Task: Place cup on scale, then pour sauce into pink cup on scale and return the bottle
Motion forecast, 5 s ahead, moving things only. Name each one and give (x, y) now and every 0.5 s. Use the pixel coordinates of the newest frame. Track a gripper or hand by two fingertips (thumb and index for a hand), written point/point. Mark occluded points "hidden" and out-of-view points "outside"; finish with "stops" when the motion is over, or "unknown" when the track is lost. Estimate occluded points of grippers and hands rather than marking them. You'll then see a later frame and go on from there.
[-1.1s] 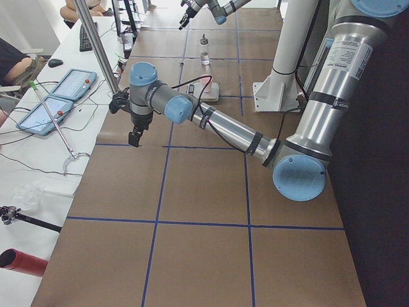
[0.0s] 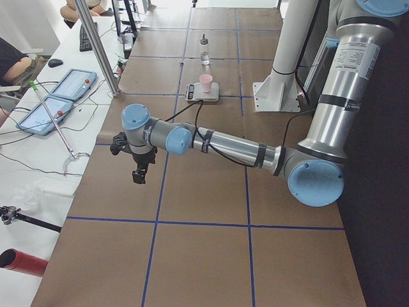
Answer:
human hand: outside outside outside outside (46, 40)/(49, 37) (45, 47)/(48, 47) (44, 54)/(48, 58) (44, 58)/(48, 63) (43, 59)/(46, 64) (36, 63)/(39, 66) (29, 66)/(32, 68)
robot's left gripper: (143, 182)/(152, 164) (148, 188)/(156, 169) (161, 201)/(168, 181) (162, 208)/(167, 186) (172, 216)/(175, 193) (169, 213)/(173, 191) (165, 216)/(172, 194) (163, 215)/(171, 192) (165, 218)/(173, 195) (168, 219)/(175, 196) (172, 215)/(178, 192)
robot's right gripper: (194, 7)/(194, 3) (200, 4)/outside (206, 2)/outside stops

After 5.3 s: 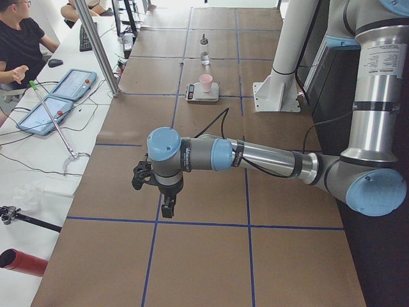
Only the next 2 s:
reacher stick with green handle: (57, 125) (57, 125) (51, 115) (44, 103) (37, 91)
human hand: (26, 68)/(28, 69) (31, 77)/(35, 79) (31, 79)/(35, 83) (29, 81)/(33, 86) (28, 82)/(32, 89)

